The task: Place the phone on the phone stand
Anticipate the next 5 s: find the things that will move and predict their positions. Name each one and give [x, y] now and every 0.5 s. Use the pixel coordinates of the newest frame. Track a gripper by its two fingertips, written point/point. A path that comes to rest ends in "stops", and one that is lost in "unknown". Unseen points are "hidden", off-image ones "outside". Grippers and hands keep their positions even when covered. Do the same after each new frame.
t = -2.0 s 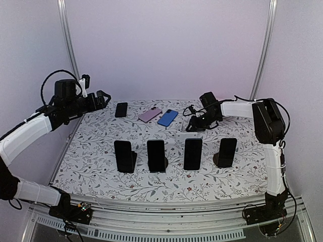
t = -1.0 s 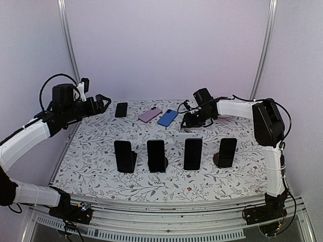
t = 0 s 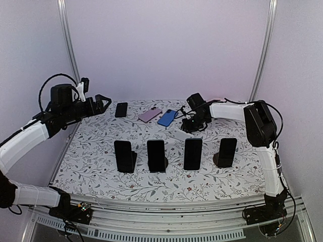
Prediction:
white phone stand: [184, 132] [182, 116] [173, 103] [171, 127] [159, 128] [157, 129] [157, 131] [158, 133] [158, 135] [157, 135] [152, 128]
robot's left gripper: [97, 105]/[111, 101] [100, 103]/[112, 99] [122, 108]/[132, 108] [153, 117]/[170, 124] [148, 115]/[169, 122] [147, 116]/[166, 121] [154, 115]/[172, 120] [157, 116]/[173, 121] [159, 119]/[171, 122] [157, 118]/[169, 122] [153, 116]/[165, 119]
robot's right gripper: [184, 131]/[186, 130] [182, 111]/[184, 110] [173, 95]/[175, 93] [168, 120]/[169, 117] [155, 118]/[157, 115] [154, 121]/[156, 118] [157, 124]/[159, 121] [157, 125]/[159, 121] [157, 127]/[159, 123] [157, 127]/[158, 124] [155, 128]/[160, 120]

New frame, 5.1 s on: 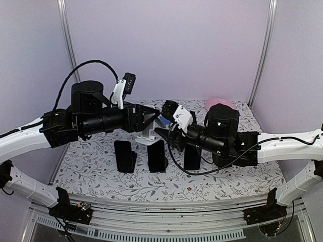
white phone stand: [150, 126] [127, 115] [98, 120] [92, 131] [93, 142] [97, 152] [99, 154] stops
robot's left gripper: [146, 110]/[158, 112] [120, 98]/[133, 98] [83, 108]/[96, 105] [81, 126]/[93, 123] [84, 134]/[95, 130] [88, 144]/[99, 140] [90, 145]/[101, 142] [92, 148]/[103, 145] stops
robot's right gripper: [153, 128]/[162, 115] [158, 125]/[175, 106] [186, 121]/[206, 108] [204, 117]/[222, 109] [207, 117]/[224, 110] [207, 122]/[223, 115] [206, 122]/[223, 116] [202, 125]/[219, 118] [201, 125]/[219, 118] [200, 127]/[217, 119] [199, 128]/[216, 120]

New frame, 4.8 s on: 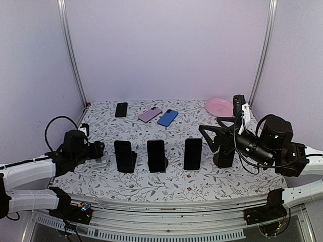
robot's left gripper: [91, 147]/[103, 145] [91, 147]/[103, 145] [92, 148]/[105, 146] [93, 152]/[107, 150] [95, 152]/[107, 151] [95, 149]/[108, 148] [94, 150]/[111, 149] [91, 139]/[109, 137] [101, 122]/[119, 120] [111, 114]/[127, 113] [111, 113]/[125, 112]

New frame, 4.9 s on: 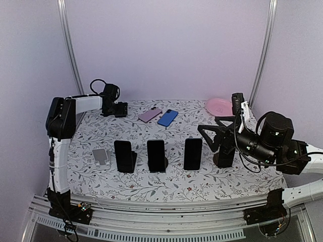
black phone: [121, 110] [121, 110] [121, 110] [115, 117] [113, 118] [115, 113] [117, 122] [118, 130] [119, 131] [116, 130] [110, 129]
robot's left gripper: [111, 113]/[125, 111] [112, 112]/[126, 110] [114, 114]/[125, 113] [110, 119]/[121, 119] [104, 121]/[116, 120] [104, 118]/[116, 116] [113, 105]/[123, 104] [105, 109]/[121, 107] [110, 126]/[126, 125] [107, 132]/[123, 129] [97, 132]/[112, 130]
robot's right gripper: [198, 127]/[215, 119] [197, 128]/[213, 120] [198, 127]/[212, 120] [196, 129]/[210, 122] [189, 131]/[204, 123] [171, 128]/[187, 121] [150, 103]/[163, 105] [155, 105]/[167, 108] [174, 103]/[186, 106] [180, 107]/[191, 109] [180, 107]/[192, 109]

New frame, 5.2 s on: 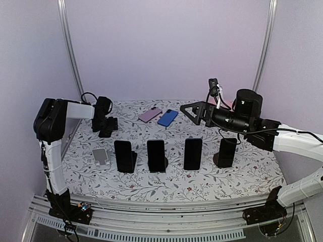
robot's right gripper: [181, 108]/[193, 110] [182, 109]/[193, 111] [184, 111]/[194, 114] [183, 112]/[194, 115] [183, 113]/[194, 116] [184, 114]/[195, 117] [186, 114]/[197, 116] stops

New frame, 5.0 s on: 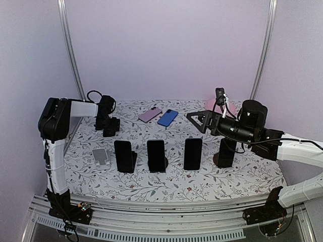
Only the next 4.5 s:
robot's left gripper: [103, 128]/[117, 129] [103, 129]/[117, 129] [105, 131]/[115, 131] [104, 132]/[116, 132] [97, 121]/[112, 121] [101, 126]/[115, 125] [103, 126]/[115, 126] [104, 127]/[115, 127] [105, 129]/[116, 130] [106, 131]/[118, 131]

